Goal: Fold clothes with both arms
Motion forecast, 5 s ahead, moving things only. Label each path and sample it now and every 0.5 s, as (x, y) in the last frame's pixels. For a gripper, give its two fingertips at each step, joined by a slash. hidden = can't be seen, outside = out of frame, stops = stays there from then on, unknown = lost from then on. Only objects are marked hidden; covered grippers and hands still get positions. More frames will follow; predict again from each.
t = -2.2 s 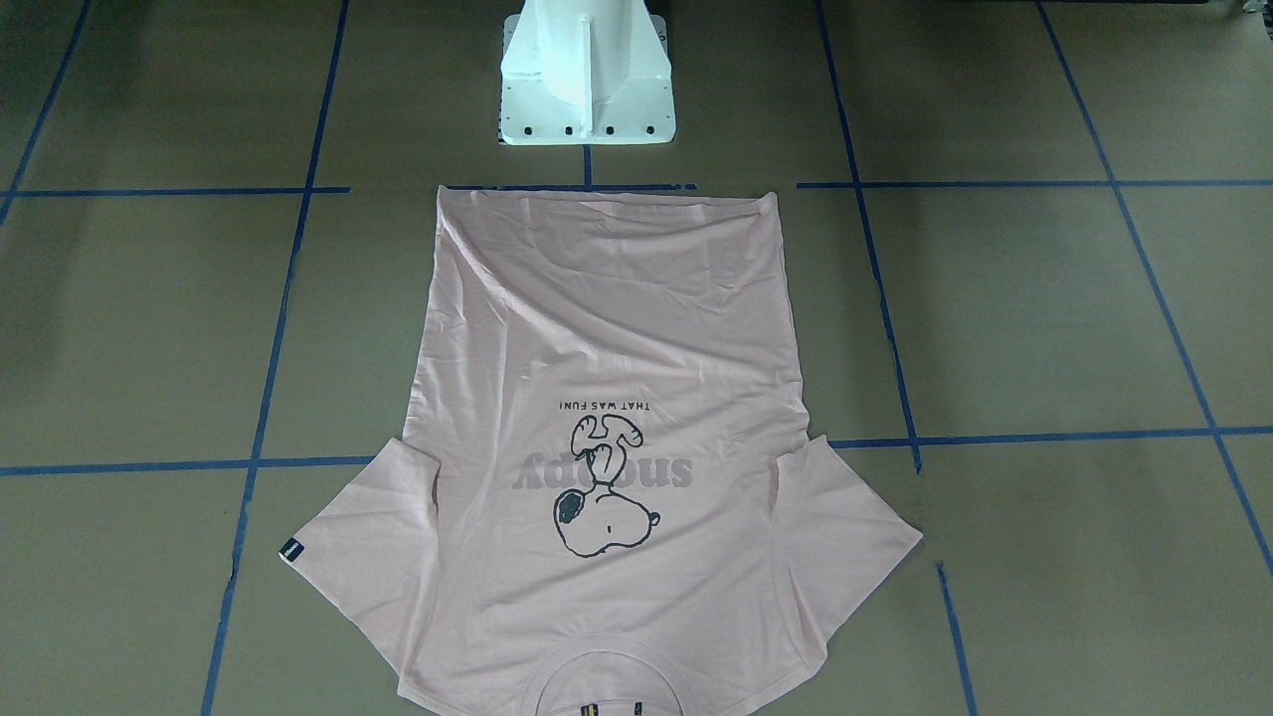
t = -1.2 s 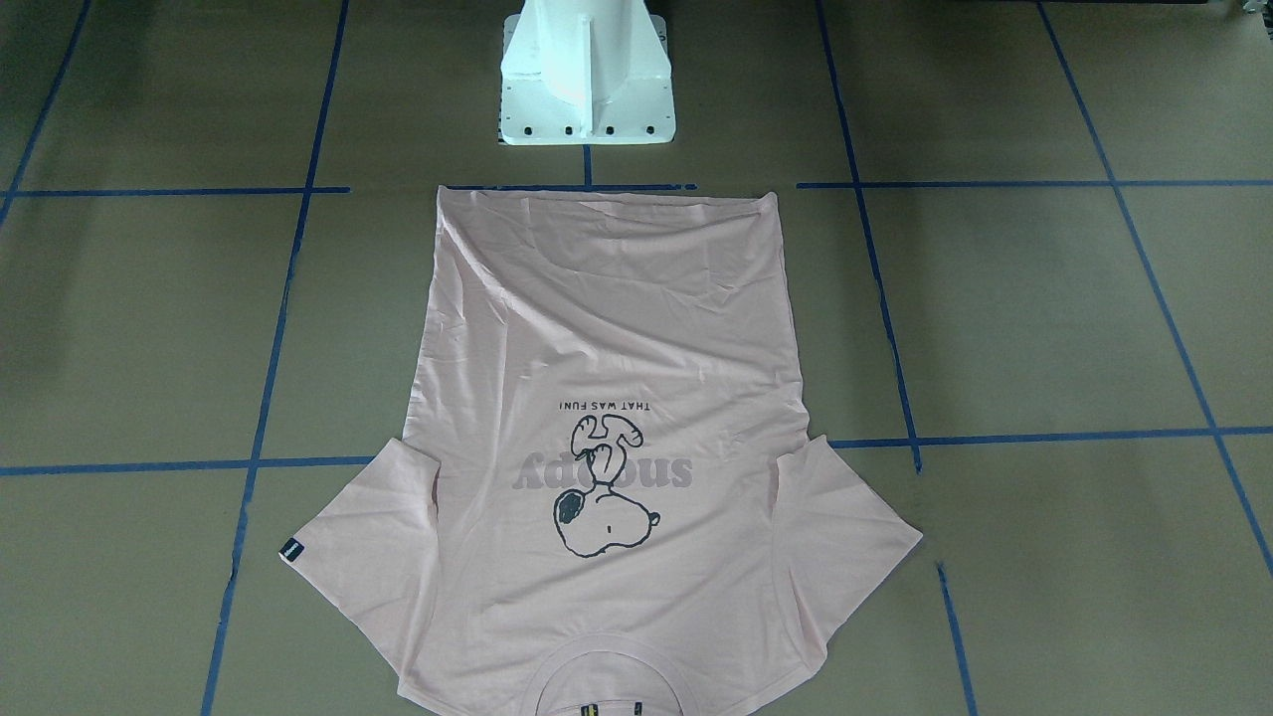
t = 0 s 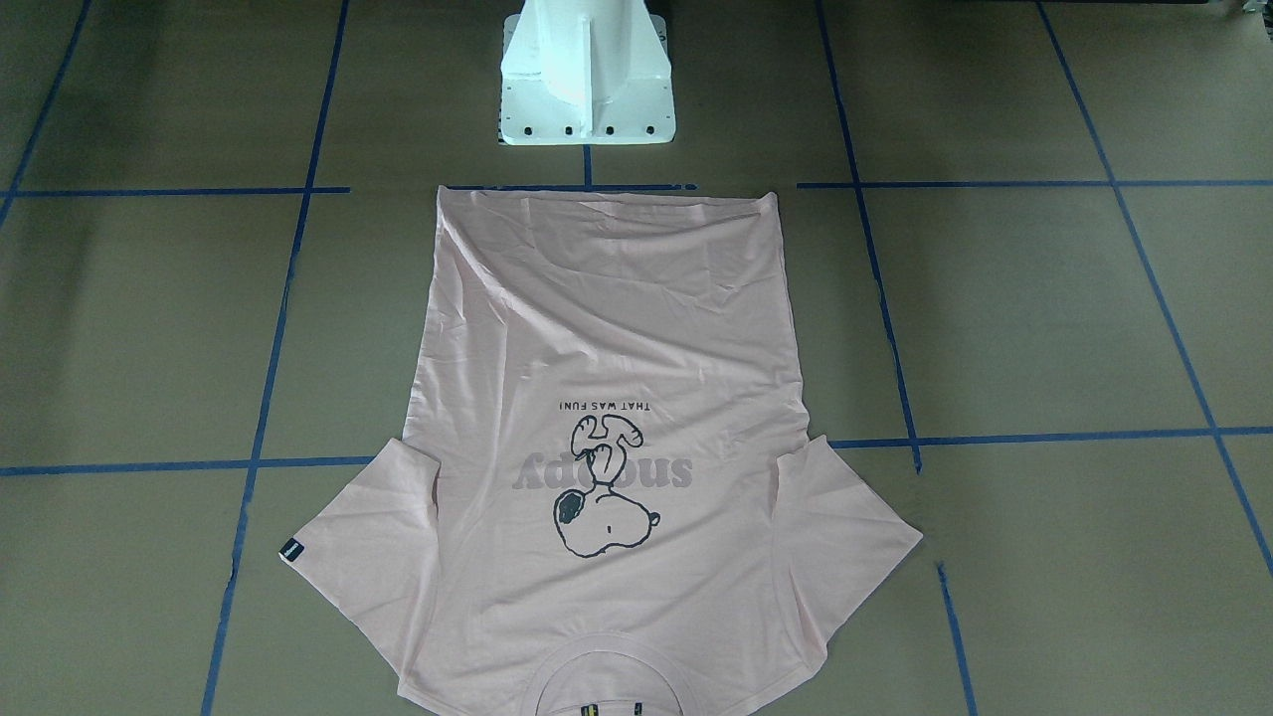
robot's left gripper: outside outside outside outside/(1226, 360) stops
robot's right gripper: outside outside (79, 461)/outside (224, 522)/(140, 531) (278, 549)/(221, 551) (315, 554)/(264, 555) (320, 553)/(275, 552) (315, 554)/(273, 553) (306, 556)/(288, 555) (337, 563)/(335, 563) (442, 548)/(440, 548)

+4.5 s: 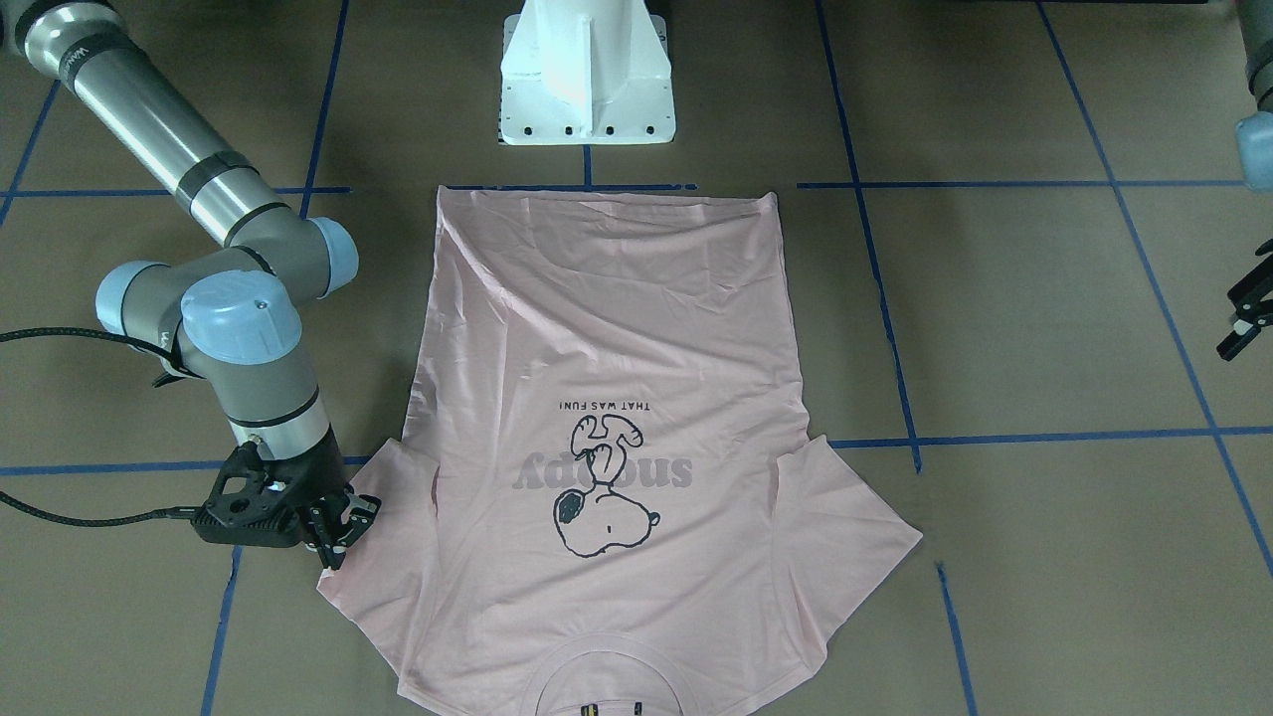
robot's left gripper: outside/(1223, 362) outside/(1223, 363) outside/(1223, 363) outside/(1210, 369) (1184, 435)/(1102, 405) (1024, 479)/(965, 468) (952, 527)/(906, 525) (935, 542)/(900, 541) (921, 540)/(892, 539) (903, 536)/(898, 536) (888, 530)/(887, 530)
robot's right gripper: (337, 563)/(335, 563) (442, 548)/(440, 548) (479, 534)/(474, 533) (510, 535)/(443, 527) (410, 525)/(319, 531) (165, 478)/(67, 508) (83, 467)/outside stops

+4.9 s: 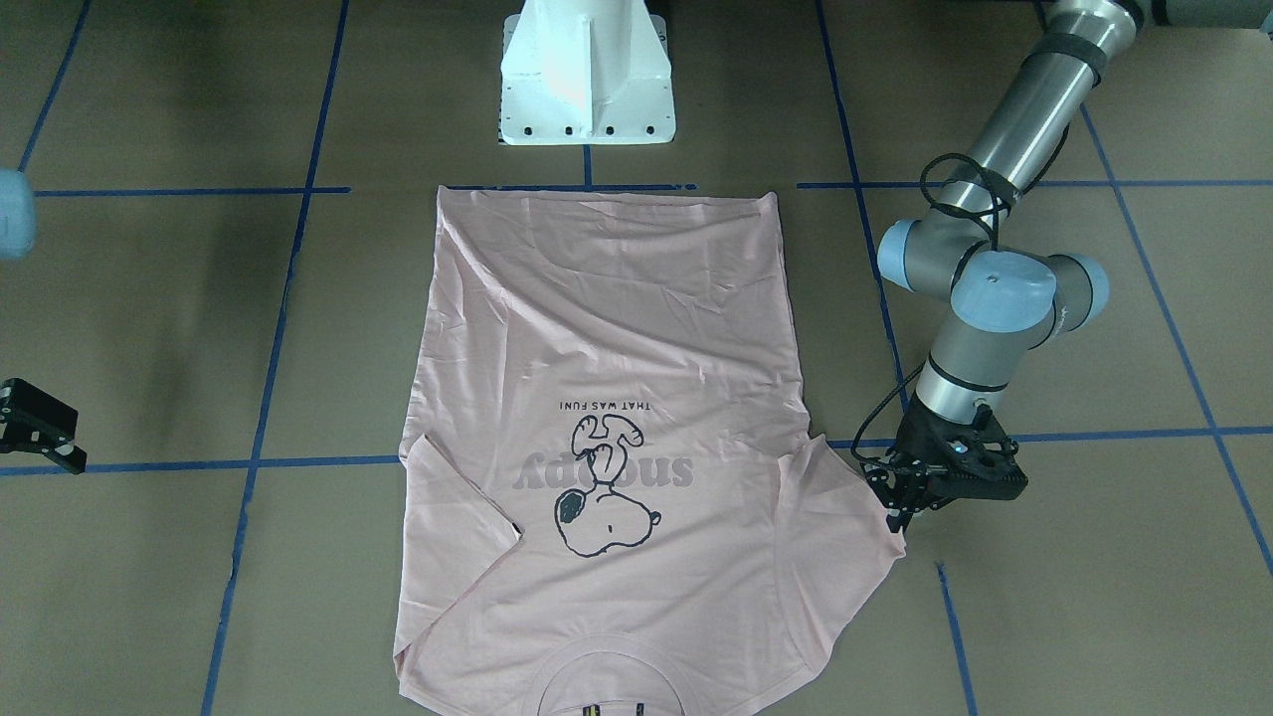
robot's left gripper: (893, 532)/(892, 532) (852, 513)/(851, 513) (750, 527)/(749, 527) (758, 535)/(723, 540) (787, 453)/(708, 448) (784, 324)/(710, 307) (788, 234)/(722, 220) (780, 207)/(747, 205) (790, 215)/(765, 216) (787, 214)/(763, 215) (780, 210)/(758, 210)
robot's right gripper: (80, 467)/outside (79, 467)/outside (79, 467)/outside (82, 467)/outside (138, 431)/(43, 459) (310, 284)/(232, 301) (406, 197)/(345, 204) (436, 175)/(379, 181) stops

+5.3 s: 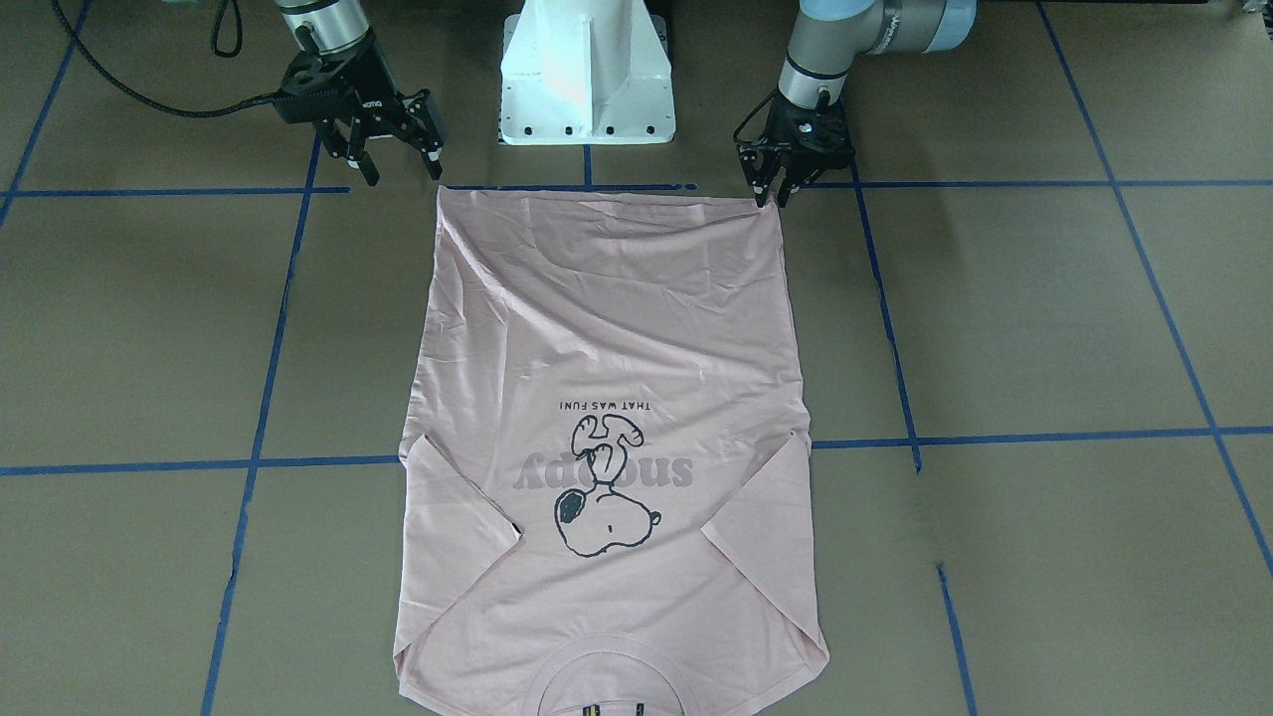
pink Snoopy T-shirt: (609, 465) (609, 465) (609, 465) (609, 465) (609, 465) (609, 465) (609, 465) (602, 431) (592, 383) (592, 358) (594, 339)
robot's left gripper: (778, 208)/(757, 208) (772, 209)/(761, 209) (765, 208)/(765, 208) (759, 206)/(758, 206) (753, 204)/(751, 204) (753, 204)/(751, 204) (752, 204)/(751, 204) (746, 200)/(745, 200) (732, 101)/(731, 101) outside (762, 73)/(760, 72)
robot's right gripper: (436, 178)/(379, 184) (437, 178)/(379, 184) (442, 178)/(396, 180) (448, 190)/(421, 188) (450, 194)/(423, 192) (452, 194)/(432, 192) (454, 193)/(444, 192) (455, 192)/(455, 192) (410, 108)/(410, 108) outside (382, 70)/(381, 70)

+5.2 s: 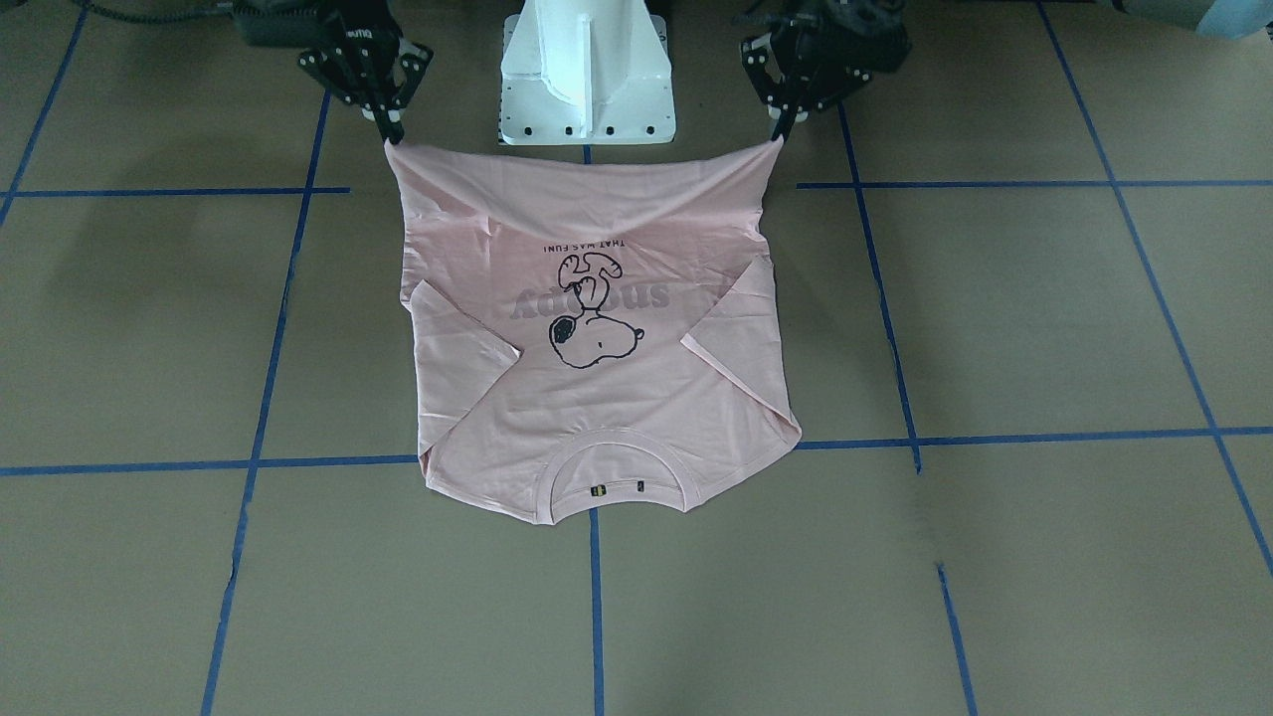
pink Snoopy T-shirt: (595, 332) (599, 358) (603, 382) stops
robot's left gripper: (774, 141)/(773, 141) (819, 299)/(817, 299) (818, 434)/(817, 434) (827, 467)/(820, 467) (855, 463)/(793, 459) (863, 395)/(790, 385) (818, 299)/(754, 290) (785, 278)/(737, 274) (781, 280)/(738, 277) (757, 279)/(756, 279) (763, 285)/(761, 285)
robot's right gripper: (395, 136)/(394, 136) (376, 310)/(375, 310) (402, 455)/(401, 454) (402, 493)/(401, 493) (425, 495)/(375, 489) (443, 469)/(363, 466) (436, 442)/(356, 443) stops

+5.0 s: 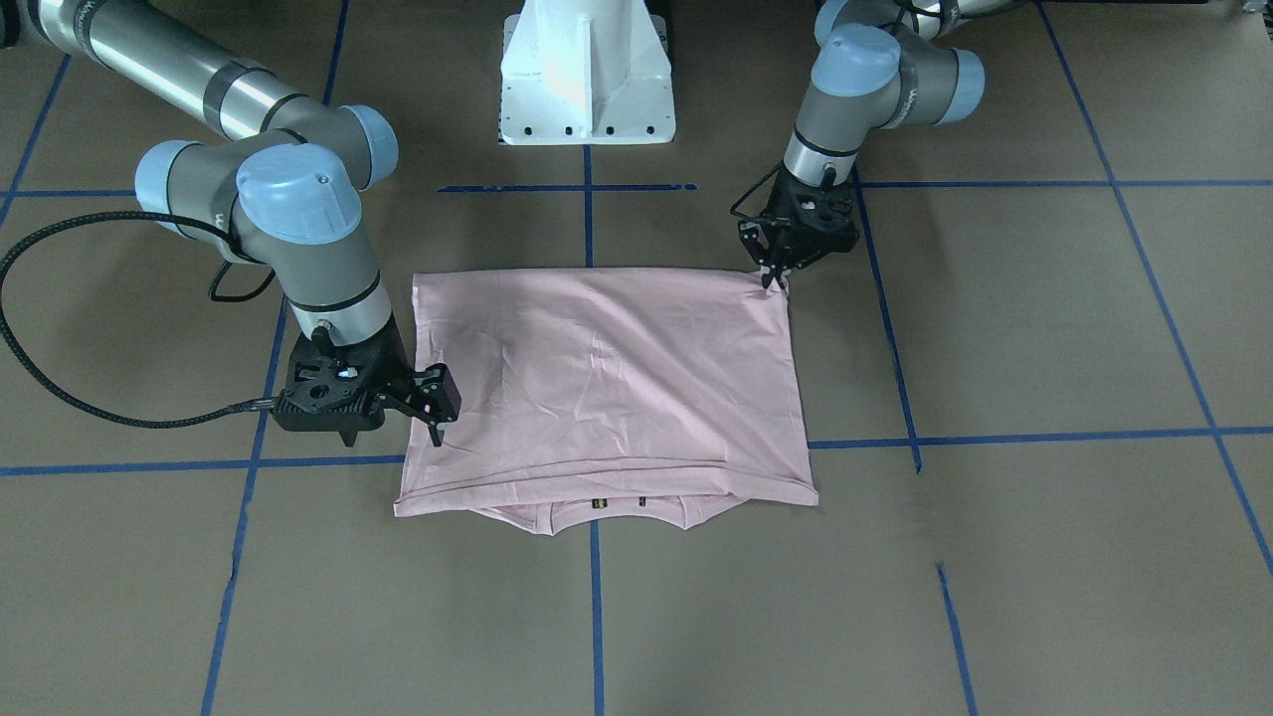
pink Snoopy T-shirt: (605, 392) (647, 440) (681, 479) (700, 501) (710, 513) (710, 513) (710, 513) (710, 513) (708, 512) (686, 494) (664, 477)
robot's left gripper: (767, 291)/(766, 291) (843, 404)/(840, 403) (899, 573)/(897, 573) (944, 622)/(903, 616) (1019, 629)/(930, 607) (1024, 619)/(935, 596) (1018, 616)/(930, 594) stops
robot's right gripper: (437, 441)/(357, 441) (436, 442)/(356, 442) (439, 441)/(359, 441) (447, 438)/(368, 438) (523, 452)/(463, 446) (582, 460)/(536, 454) (578, 461)/(541, 459) (570, 465)/(536, 463) (559, 468)/(528, 466) (543, 468)/(539, 467) (540, 454)/(538, 454)

